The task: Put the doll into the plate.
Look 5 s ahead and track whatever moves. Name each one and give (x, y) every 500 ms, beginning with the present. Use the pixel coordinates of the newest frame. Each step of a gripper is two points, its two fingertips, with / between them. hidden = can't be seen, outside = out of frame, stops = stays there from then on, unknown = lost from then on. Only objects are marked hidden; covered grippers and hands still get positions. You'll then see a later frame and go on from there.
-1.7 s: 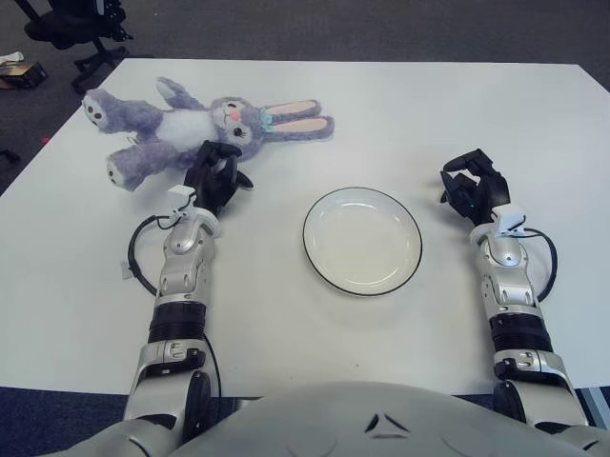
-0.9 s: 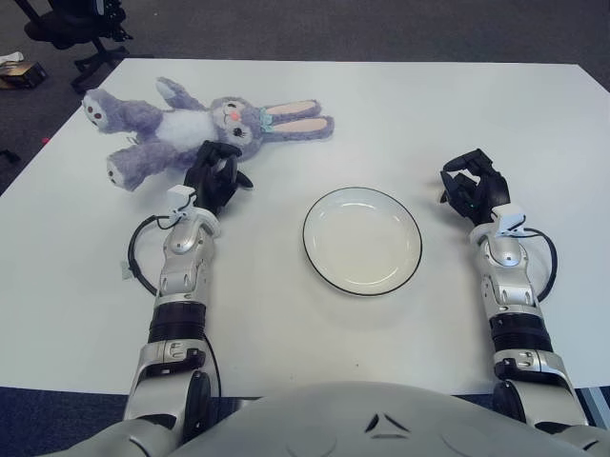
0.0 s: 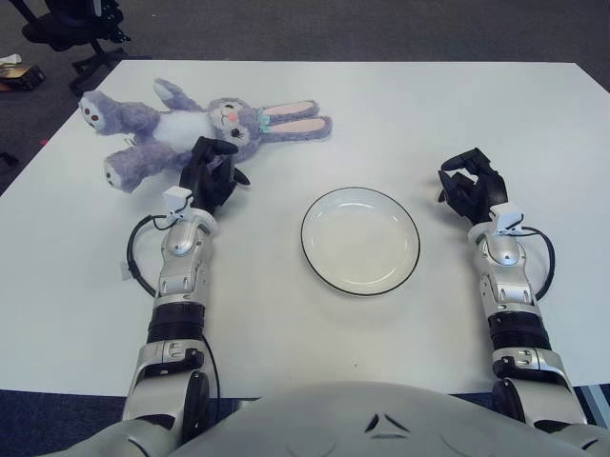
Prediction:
left gripper: (230, 157)/(237, 149) (230, 159)/(237, 141) (227, 162)/(239, 142) (227, 169)/(245, 149) (259, 184)/(254, 130) (261, 170)/(250, 102) (262, 156)/(245, 74) (258, 133)/(242, 40) (258, 126)/(248, 36) (258, 131)/(257, 47) (255, 139)/(263, 65)

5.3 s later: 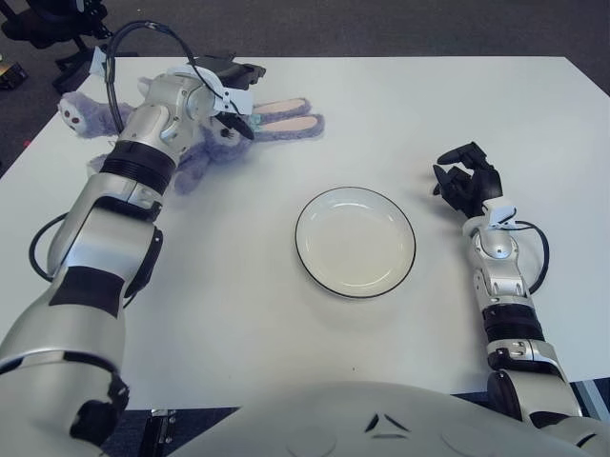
left gripper: (253, 138)/(265, 71) (244, 148)/(256, 88) (238, 155)/(249, 98) (235, 161)/(245, 102) (235, 164)/(243, 102) (239, 165)/(242, 99) (245, 165)/(242, 96) (246, 166)/(242, 100) (246, 168)/(243, 107) (246, 166)/(241, 110) (247, 164)/(239, 111)

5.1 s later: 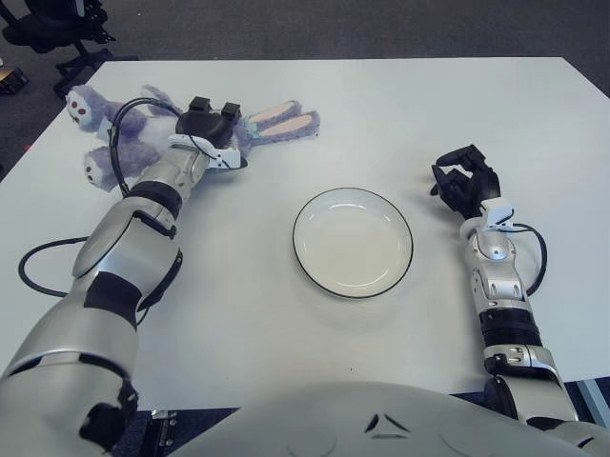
purple plush rabbit doll: (190, 136) (189, 138) (188, 140) (187, 142) (189, 139) (198, 136) (218, 133) (251, 130) (283, 127) (305, 126) (307, 128)
left gripper: (247, 164)/(238, 111) (246, 162)/(237, 112) (245, 161)/(235, 112) (244, 159)/(234, 112) (246, 158)/(238, 111) (254, 158)/(250, 112) (268, 158)/(270, 113) (295, 159)/(302, 113) (318, 158)/(330, 112) (329, 158)/(347, 109) (330, 160)/(350, 109)

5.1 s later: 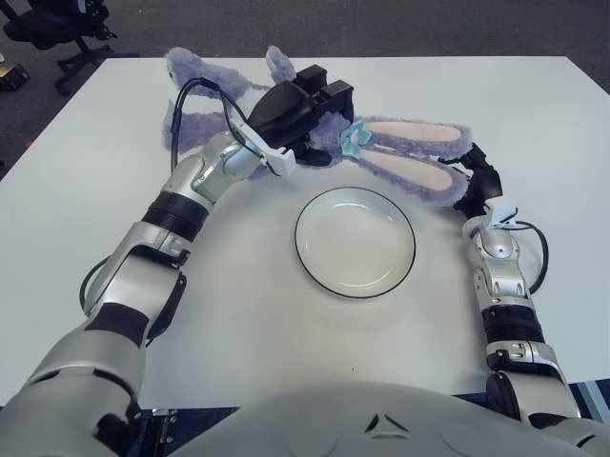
purple plush rabbit doll: (308, 129) (309, 134) (327, 135) (345, 136) (354, 138) (356, 140) (354, 139) (353, 137) (351, 129) (352, 137) (357, 154)
left gripper: (331, 160)/(351, 109) (327, 170)/(351, 118) (342, 174)/(358, 118) (356, 178)/(365, 117) (364, 180)/(370, 118) (368, 183)/(373, 120) (366, 183)/(372, 120) (366, 181)/(371, 118) (365, 174)/(370, 109) (365, 177)/(378, 119) (370, 186)/(395, 142)
right gripper: (438, 166)/(440, 161) (438, 166)/(440, 161) (439, 166)/(441, 161) (439, 166)/(441, 162) (438, 166)/(440, 161) (437, 165)/(438, 160) (436, 165)/(438, 160) (435, 162)/(437, 157) (431, 157)/(434, 151) (429, 153)/(434, 146) (430, 150)/(436, 141)

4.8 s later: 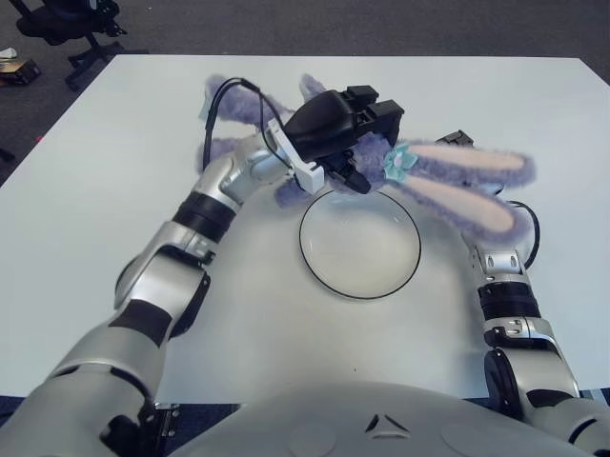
purple plush rabbit doll: (355, 156) (360, 151) (354, 147) (356, 152) (367, 165) (360, 169) (373, 167) (394, 177) (414, 190) (418, 203) (409, 215)
left gripper: (368, 190)/(393, 144) (373, 179)/(397, 139) (369, 173)/(392, 135) (366, 178)/(392, 142) (365, 190)/(398, 157) (360, 193)/(396, 161) (371, 190)/(405, 155) (383, 197)/(422, 163) (394, 208)/(438, 176) (394, 220)/(444, 192) (380, 229)/(437, 207)
right gripper: (431, 150)/(437, 142) (429, 149)/(435, 141) (430, 149)/(435, 141) (429, 149)/(433, 142) (426, 149)/(430, 146) (427, 146)/(432, 142) (442, 141)/(447, 139) (474, 147)/(479, 146) (497, 154)/(501, 154) (503, 156)/(507, 157) (504, 155)/(509, 157)

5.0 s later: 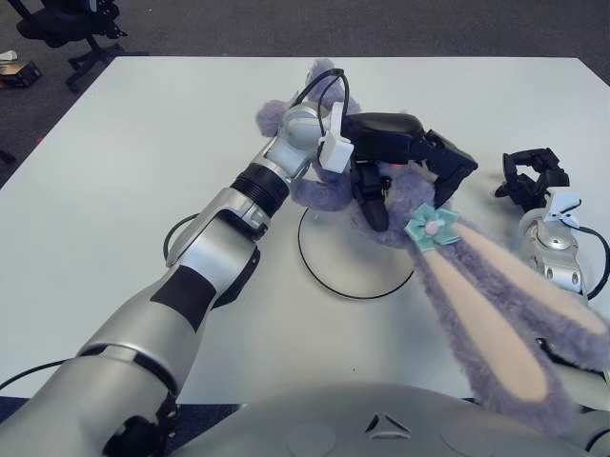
purple plush rabbit doll: (409, 215) (401, 216) (389, 217) (378, 220) (358, 218) stops
left gripper: (380, 229)/(437, 207) (371, 232)/(428, 211) (349, 228)/(411, 220) (342, 229)/(413, 228) (345, 227)/(444, 233) (349, 222)/(471, 220) (358, 215)/(490, 209) (375, 193)/(497, 183) (390, 121)/(492, 87) (402, 63)/(488, 10) outside

